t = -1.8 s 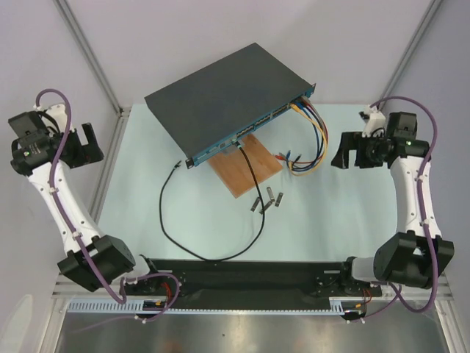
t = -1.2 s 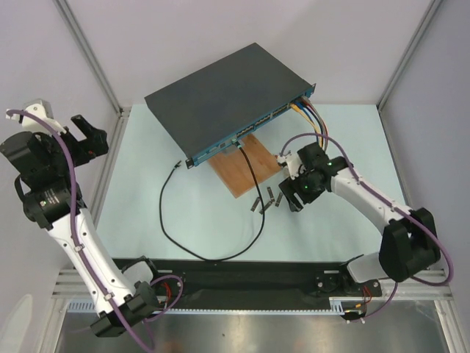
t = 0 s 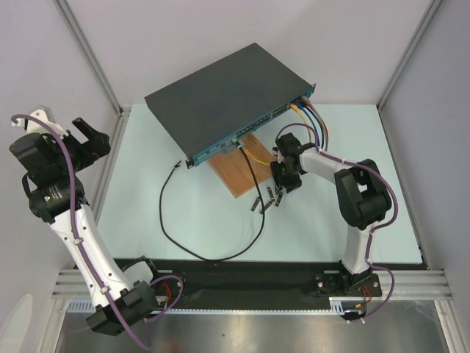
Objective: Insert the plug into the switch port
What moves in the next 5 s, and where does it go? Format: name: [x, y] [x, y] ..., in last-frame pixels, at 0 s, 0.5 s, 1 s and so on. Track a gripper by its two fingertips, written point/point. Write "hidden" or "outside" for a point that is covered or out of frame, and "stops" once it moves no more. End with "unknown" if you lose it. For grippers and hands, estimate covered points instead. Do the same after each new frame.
yellow network cable: [289, 143] [289, 144] [290, 145] [291, 146] [291, 145] [291, 145] [291, 144] [299, 144] [311, 146] [306, 151] [303, 154]
robot's right gripper: [278, 193]/[288, 191] [279, 195]/[288, 194] [279, 198]/[288, 197] [281, 198]/[290, 198] [281, 196]/[290, 196] [278, 197]/[288, 196] [279, 197]/[289, 196] [276, 191]/[292, 186] [283, 196]/[298, 187] [279, 209]/[288, 196] [281, 211]/[292, 201]

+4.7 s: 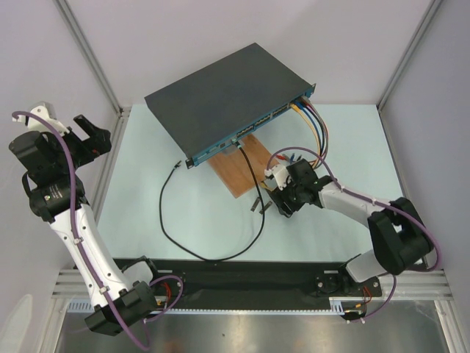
yellow network cable: [303, 154] [303, 154] [303, 154] [309, 152] [313, 149] [308, 152] [332, 144] [312, 149] [312, 149] [314, 151] [314, 152]
robot's right gripper: [280, 212]/[290, 202] [277, 209]/[291, 200] [281, 205]/[288, 199] [294, 212]/[309, 198] [289, 194]/[300, 183] [274, 196]/[290, 184] [332, 200]/[354, 186] [350, 170]/[370, 155] [277, 183]/[282, 177] [282, 189]/[291, 185] [282, 196]/[292, 193]

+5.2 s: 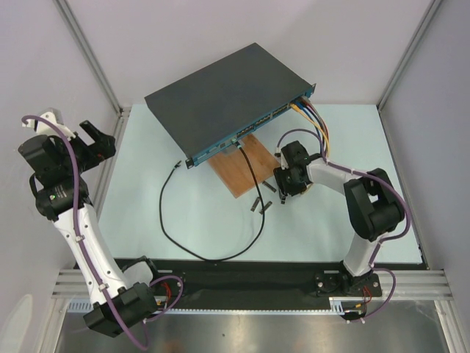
small metal transceiver plug: [284, 196] [283, 198] [287, 169] [285, 136] [270, 134] [260, 133] [250, 144] [235, 170] [244, 195] [247, 196] [248, 194]
robot's left gripper: [86, 150]/[112, 137] [86, 150]/[112, 137] [92, 142]/[120, 135] [180, 128]/[202, 144] [241, 134]/[262, 152] [251, 130]/[264, 140] [251, 141]/[251, 141] [231, 171]/[231, 171] [239, 187]/[239, 187] stops
robot's right gripper: [281, 197]/[292, 194] [283, 195]/[283, 195] [285, 165]/[286, 165] [286, 132]/[286, 132] [267, 124]/[267, 124] [262, 129]/[262, 129] [267, 138]/[276, 133] [282, 165]/[291, 151] [272, 191]/[282, 170] [258, 208]/[265, 183] [250, 203]/[256, 183]

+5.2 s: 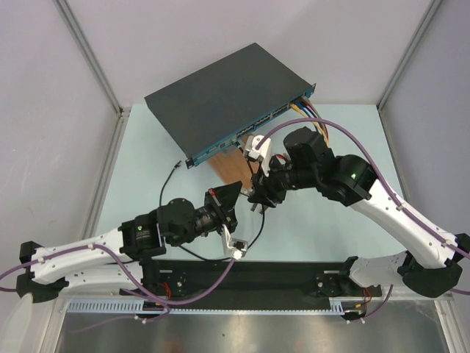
small metal transceiver plug: [247, 193] [250, 176] [267, 152] [265, 146] [258, 142] [253, 138] [251, 137] [249, 140] [247, 141] stops
robot's left gripper: [241, 185]/[241, 185] [240, 171]/[239, 190] [174, 120]/[200, 135] [161, 144]/[170, 132] [172, 144]/[175, 129] [184, 139]/[185, 130] stops
robot's right gripper: [249, 198]/[252, 187] [253, 184]/[253, 183] [273, 158]/[274, 157] [271, 155]/[272, 154] [264, 151]/[265, 150] [258, 146]/[259, 145] [256, 143]/[257, 142] [255, 149]/[256, 148] [252, 147]/[253, 146] [248, 147]/[249, 147] [249, 144]/[250, 144]

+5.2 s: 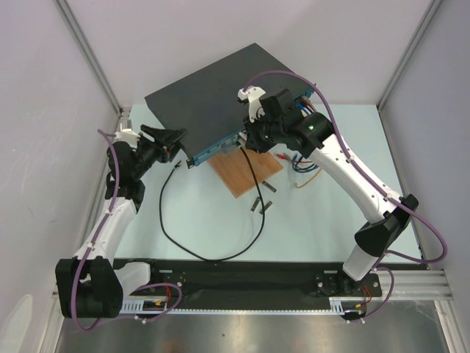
robot's right gripper: [250, 144]/[251, 143] [251, 143]/[252, 143] [248, 141]/[249, 140] [243, 137]/[244, 136] [243, 137]/[253, 130] [251, 137]/[255, 135] [246, 138]/[249, 136] [244, 134]/[247, 132] [242, 134]/[245, 133] [242, 133]/[244, 132] [250, 134]/[258, 130]

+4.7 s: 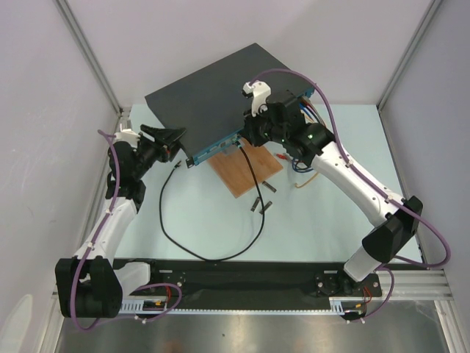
small metal transceiver plug: [269, 187] [269, 187] [269, 187] [269, 187] [269, 187] [269, 186] [273, 181] [276, 142] [259, 135] [251, 135] [245, 135]
robot's left gripper: [185, 138]/[186, 129] [185, 139]/[186, 129] [176, 139]/[180, 124] [151, 126]/[157, 114] [152, 128]/[158, 116] [152, 128]/[159, 116] [151, 124]/[159, 114] [167, 118]/[181, 118] [225, 137]/[236, 151] [236, 139]/[251, 156] [240, 133]/[255, 148]
robot's right gripper: [243, 133]/[245, 132] [274, 141]/[285, 134] [288, 185]/[299, 177] [279, 197]/[289, 190] [272, 193]/[282, 186] [269, 190]/[275, 185] [278, 190]/[278, 190] [280, 148]/[280, 148] [258, 147]/[258, 147] [254, 136]/[254, 136] [245, 140]/[246, 140]

